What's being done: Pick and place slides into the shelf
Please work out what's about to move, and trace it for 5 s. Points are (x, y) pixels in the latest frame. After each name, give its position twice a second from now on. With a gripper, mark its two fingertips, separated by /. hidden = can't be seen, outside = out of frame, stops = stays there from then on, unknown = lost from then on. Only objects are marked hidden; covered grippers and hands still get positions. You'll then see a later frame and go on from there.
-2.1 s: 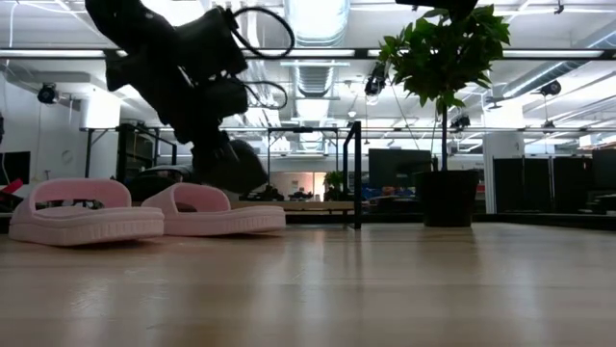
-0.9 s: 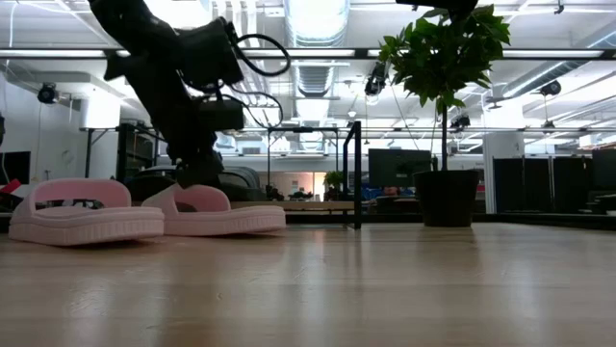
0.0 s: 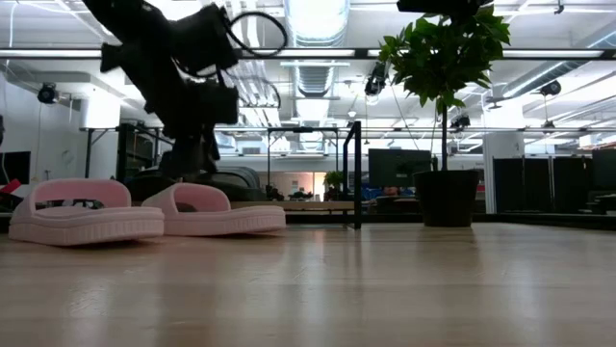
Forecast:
robot's left gripper: (216, 154)/(214, 164) (219, 157)/(217, 168) (218, 160)/(218, 171) (219, 167)/(218, 171) (216, 164)/(216, 165) (213, 157)/(213, 157) (207, 156)/(207, 156) (209, 160)/(210, 168) (211, 151)/(212, 167) (213, 104)/(212, 99) (168, 84)/(168, 60)

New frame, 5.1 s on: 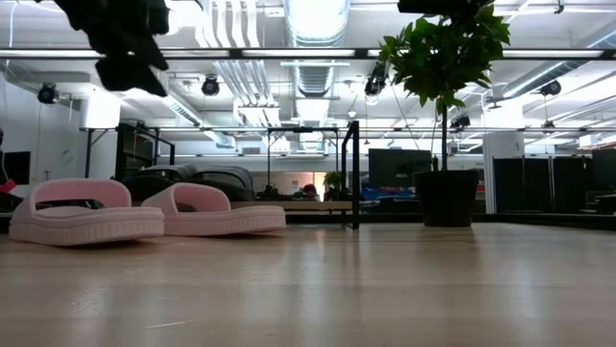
pink slide sandal: (87, 215) (87, 215) (87, 215) (87, 215) (87, 215) (85, 210) (71, 163) (117, 107) (207, 61) (262, 99) (284, 142)
robot's left gripper: (161, 90)/(162, 67) (112, 136)/(119, 122) (95, 158)/(101, 153) (90, 174)/(100, 180) (88, 184)/(97, 195) (85, 185)/(92, 194) (67, 166)/(67, 167) (140, 98)/(140, 98) (231, 59)/(231, 59) (262, 92)/(262, 92) (284, 126)/(284, 126)

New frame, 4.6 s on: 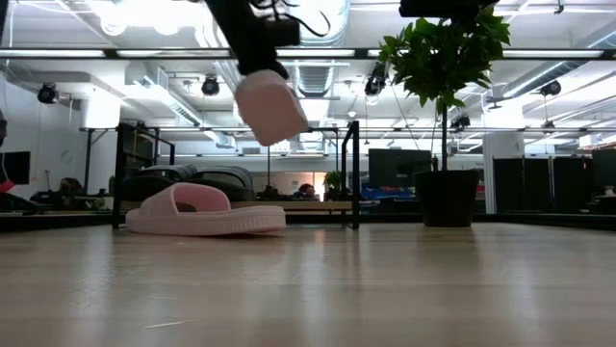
pink slide sandal: (270, 107) (287, 150) (280, 170) (275, 184) stops
robot's left gripper: (271, 97)/(271, 97) (282, 130)/(282, 130) (276, 154)/(276, 154) (271, 163)/(271, 163) (270, 167)/(271, 173) (274, 158)/(276, 169) (257, 126)/(257, 127) (229, 53)/(229, 43) (193, 88)/(194, 76) (189, 72)/(189, 58) (164, 37)/(165, 18)
robot's right gripper: (401, 8)/(400, 13) (401, 9)/(400, 13) (401, 9)/(400, 13) (401, 9)/(400, 14) (401, 9)/(400, 14) (402, 11)/(401, 16) (402, 12)/(401, 16) (399, 5)/(395, 9) (393, 10)/(390, 13) (354, 28)/(349, 22) (275, 83)/(275, 70)

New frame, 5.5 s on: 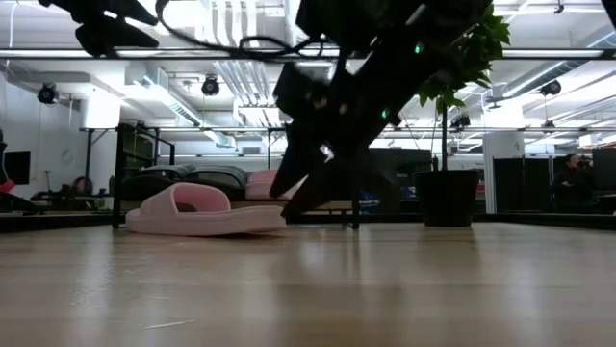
black slide sandal: (215, 183) (215, 183) (215, 183) (225, 179) (241, 171) (258, 163) (265, 160) stops
pink slide sandal: (205, 212) (205, 212) (209, 211) (219, 181) (231, 134) (243, 86) (260, 69) (278, 73) (305, 110) (330, 163) (342, 195)
robot's right gripper: (284, 212)/(274, 195) (274, 227)/(266, 208) (267, 228)/(262, 214) (263, 198)/(262, 195) (278, 42)/(279, 41) (281, 38)/(282, 38) (276, 19)/(277, 19) outside (377, 65)/(375, 64) (423, 155)/(420, 153) (446, 167)/(422, 158)

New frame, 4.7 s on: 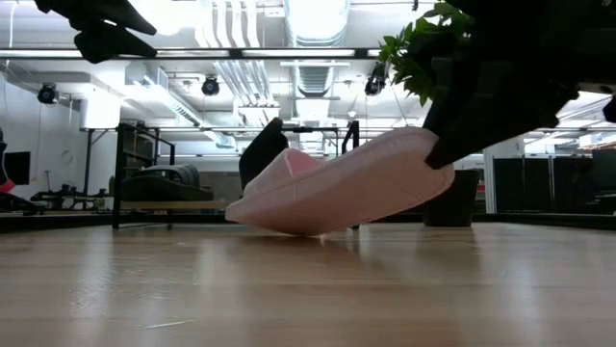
black slide sandal: (265, 160) (265, 160) (265, 160) (265, 160) (265, 160) (265, 160) (265, 160) (264, 160) (263, 158) (261, 146) (257, 123)
pink slide sandal: (340, 183) (344, 204) (346, 216) stops
robot's left gripper: (155, 60)/(156, 43) (162, 58)/(163, 42) (229, 87)/(234, 86) (251, 88)/(263, 96) (256, 104)/(270, 115) (259, 108)/(274, 120) (258, 115)/(274, 127) (257, 120)/(273, 132) (261, 127)/(266, 131) (256, 120)/(258, 122) (245, 85)/(247, 85)
robot's right gripper: (429, 162)/(419, 156) (432, 141)/(407, 136) (397, 64)/(402, 54) (429, 43)/(434, 39) (441, 48)/(447, 46) (441, 50)/(447, 47) stops

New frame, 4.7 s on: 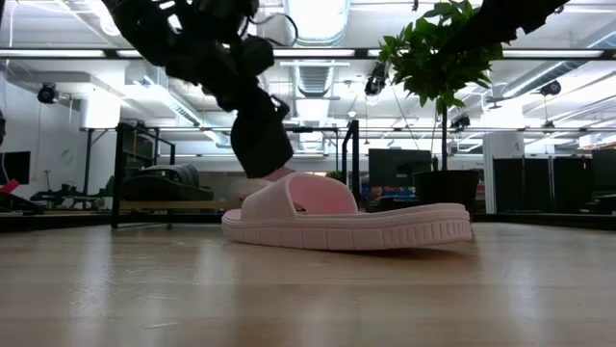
black slide sandal: (260, 138) (255, 113) (251, 87) (257, 56) (267, 33) (267, 18) (267, 5) (271, 1) (295, 14) (300, 27) (305, 39)
robot's left gripper: (251, 108)/(253, 109) (236, 74)/(238, 75) (206, 72)/(208, 71) (199, 61)/(200, 59) (204, 36)/(204, 34) (209, 27)/(209, 24) (208, 14)/(207, 11) outside outside (220, 8)/(227, 20) (243, 11)/(247, 25)
robot's right gripper: (443, 52)/(447, 50) (443, 53)/(447, 51) (442, 52)/(446, 50) (407, 3)/(408, 1) (343, 22)/outside (307, 47)/(301, 15) (303, 28)/(301, 2) (306, 15)/(306, 8) (330, 22)/(330, 18) (343, 44)/(342, 41) (344, 49)/(343, 46)

